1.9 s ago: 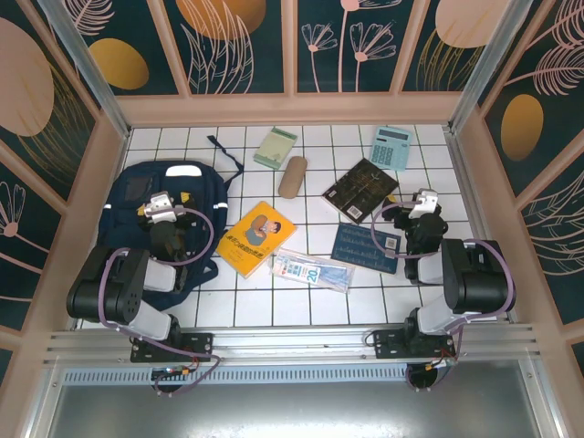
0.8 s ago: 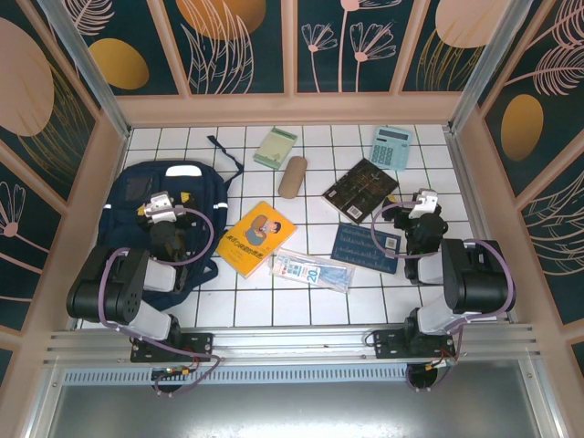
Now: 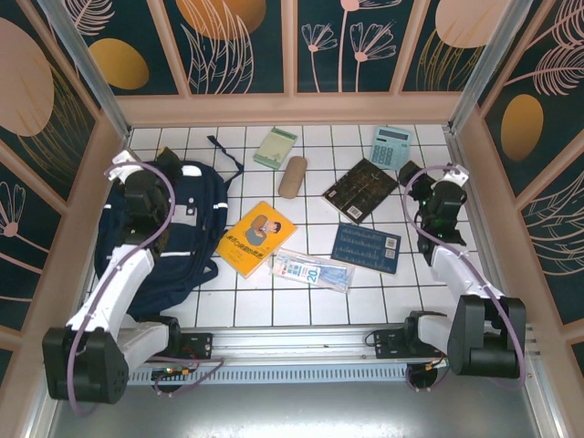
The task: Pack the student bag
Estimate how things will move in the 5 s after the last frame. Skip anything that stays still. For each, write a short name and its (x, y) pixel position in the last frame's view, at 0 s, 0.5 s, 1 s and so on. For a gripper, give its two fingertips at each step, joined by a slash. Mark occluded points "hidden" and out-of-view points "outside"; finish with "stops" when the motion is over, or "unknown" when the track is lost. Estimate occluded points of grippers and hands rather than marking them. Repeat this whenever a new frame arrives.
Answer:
navy backpack: (162, 233) (162, 233) (162, 233) (168, 232) (200, 228) (224, 226) (233, 225) (233, 225) (233, 225) (229, 224) (220, 225)
yellow book: (255, 238) (255, 238) (255, 238) (261, 237) (289, 229) (307, 223) stops
brown glasses case: (293, 177) (293, 177) (293, 177) (294, 176) (300, 170) (304, 167) stops
clear pack of blue pen refills: (312, 271) (312, 271) (312, 271) (315, 272) (330, 278) (339, 282) stops
left gripper: (162, 149)/(170, 151) (186, 206)/(200, 212) (220, 236)/(228, 246) (228, 248)/(233, 255) (260, 234)/(264, 241) (289, 216)/(291, 225) (301, 210)/(302, 221) (297, 228)/(297, 238) (293, 245)/(292, 255) (287, 248)/(287, 255) (276, 234)/(277, 239)
right gripper: (401, 171)/(411, 162) (357, 189)/(365, 178) (349, 195)/(357, 183) (345, 198)/(353, 185) (343, 200)/(350, 186) (339, 201)/(347, 187) (333, 205)/(340, 191) (325, 214)/(330, 199) (317, 224)/(319, 208) (318, 227)/(320, 212) (311, 227)/(313, 212)

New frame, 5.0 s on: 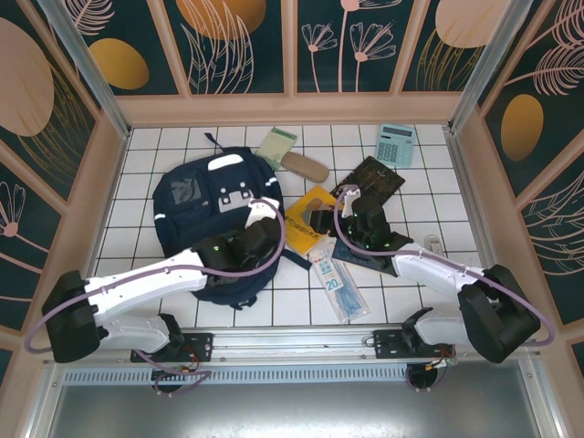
navy backpack: (220, 225) (220, 225) (220, 225) (216, 223) (212, 221) (209, 223) stops
left gripper: (276, 234)/(277, 239) (274, 233)/(276, 238) (278, 236)/(279, 242) (272, 234)/(274, 239) (266, 231)/(268, 236) (260, 231)/(262, 237) stops
right gripper: (311, 227)/(313, 212) (301, 225)/(303, 211) (328, 218)/(332, 203) (317, 221)/(320, 205) (306, 223)/(308, 208) (287, 226)/(286, 210) (275, 228)/(274, 210) (271, 226)/(271, 207) stops

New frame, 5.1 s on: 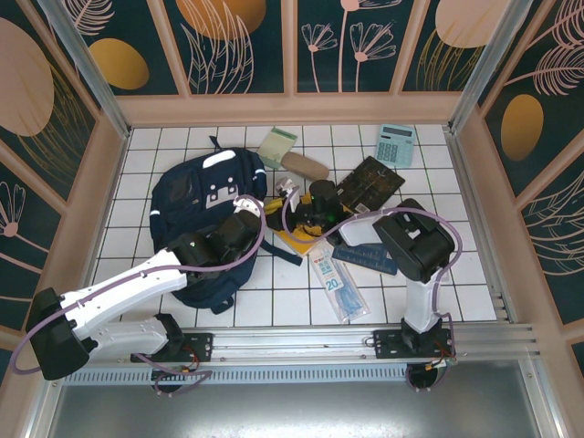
left gripper: (256, 232)/(258, 237) (256, 232)/(258, 237) (256, 232)/(258, 237) (259, 231)/(261, 236) (265, 228)/(267, 234) (266, 226)/(268, 231) (266, 221)/(268, 227) (269, 216)/(270, 222) (272, 211)/(272, 217) (272, 208)/(272, 214) (271, 194)/(272, 201)
right gripper: (267, 224)/(267, 206) (268, 223)/(268, 207) (268, 222)/(268, 208) (270, 229)/(271, 215) (272, 240)/(274, 227) (270, 245)/(273, 235) (268, 247)/(271, 239) (267, 251)/(269, 243) (265, 254)/(268, 247) (266, 252)/(269, 244) (264, 248)/(267, 242)

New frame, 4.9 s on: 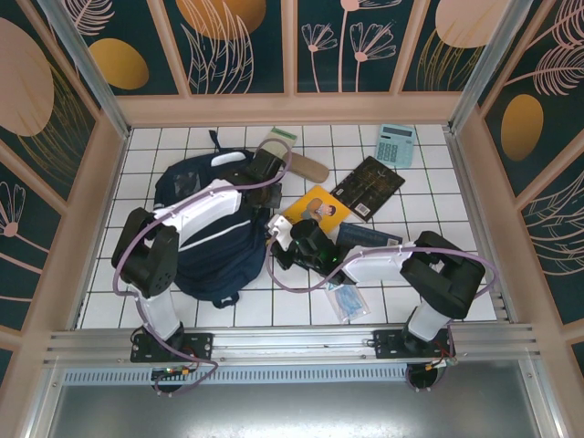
navy backpack: (214, 223) (211, 210) (208, 206) (214, 209) (215, 209) (215, 209) (217, 210) stops
left gripper: (272, 200)/(273, 206) (268, 172)/(269, 178) (267, 168)/(268, 174) (273, 177)/(274, 192) (282, 189)/(280, 205) (285, 196)/(282, 210) (283, 197)/(281, 207) (279, 190)/(278, 197) (271, 193)/(271, 202) (263, 230)/(266, 244) (278, 261)/(276, 277)
right gripper: (266, 246)/(269, 240) (256, 255)/(259, 248) (253, 255)/(255, 249) (264, 247)/(267, 241) (266, 245)/(269, 239) (266, 245)/(269, 239) (266, 246)/(269, 240) (265, 250)/(268, 244) (267, 254)/(269, 244) (275, 248)/(277, 230) (282, 240)/(283, 221)

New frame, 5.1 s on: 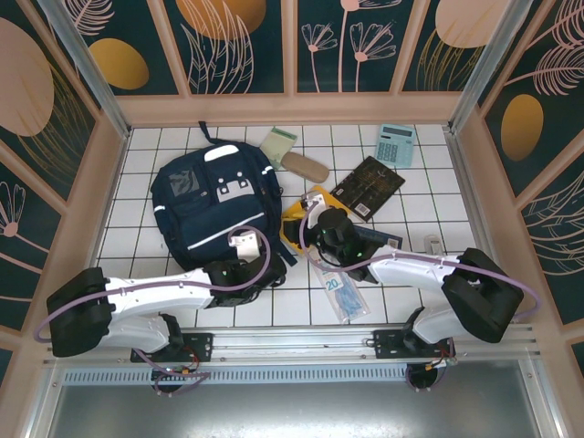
navy backpack: (217, 214) (217, 214) (217, 213) (219, 211) (220, 209) (223, 207) (227, 205) (230, 203) stops
left gripper: (282, 267)/(278, 283) (282, 269)/(279, 283) (281, 269)/(278, 282) (273, 266)/(272, 277) (264, 263)/(267, 273) (268, 262)/(269, 272) (274, 261)/(274, 271) (278, 262)/(278, 272) (275, 268)/(274, 276) (262, 268)/(262, 276) (261, 266)/(261, 275)
right gripper: (284, 238)/(285, 219) (284, 239)/(285, 220) (283, 237)/(284, 219) (281, 229)/(283, 214) (280, 222)/(281, 210) (283, 214)/(285, 204) (287, 207)/(289, 198) (291, 201)/(293, 193) (291, 201)/(293, 193) (293, 199)/(295, 192) (292, 212)/(294, 202)

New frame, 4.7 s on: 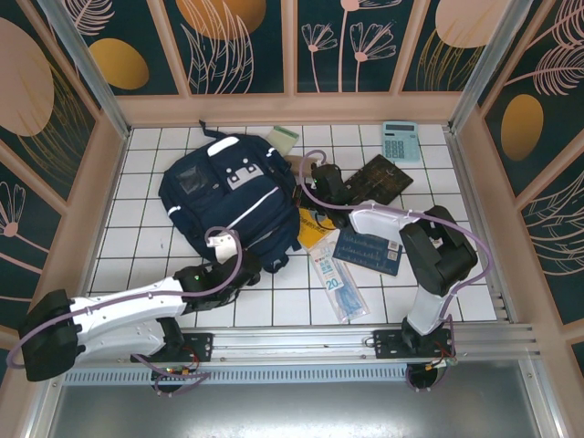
navy backpack: (231, 201) (234, 199) (237, 197) (237, 197) (240, 196) (243, 196) (242, 198) (241, 200) stops
yellow book: (318, 217) (320, 216) (323, 214) (325, 214) (328, 211) (332, 208) stops
black book: (375, 186) (378, 186) (382, 185) (383, 185) (386, 184) stops
left gripper: (256, 268)/(257, 276) (263, 264)/(264, 274) (271, 260)/(270, 273) (270, 259)/(269, 269) (256, 256)/(256, 263) (240, 245)/(241, 254) (228, 229)/(232, 240) (217, 212)/(224, 226) (252, 204)/(256, 218) (298, 190)/(300, 203) (332, 179)/(332, 191)
right gripper: (294, 199)/(296, 192) (290, 221)/(292, 209) (286, 242)/(289, 227) (282, 244)/(285, 231) (292, 236)/(293, 227) (299, 232)/(301, 222) (292, 238)/(294, 226) (284, 244)/(287, 230) (311, 235)/(316, 218) (334, 228)/(339, 213) (350, 224)/(355, 210)

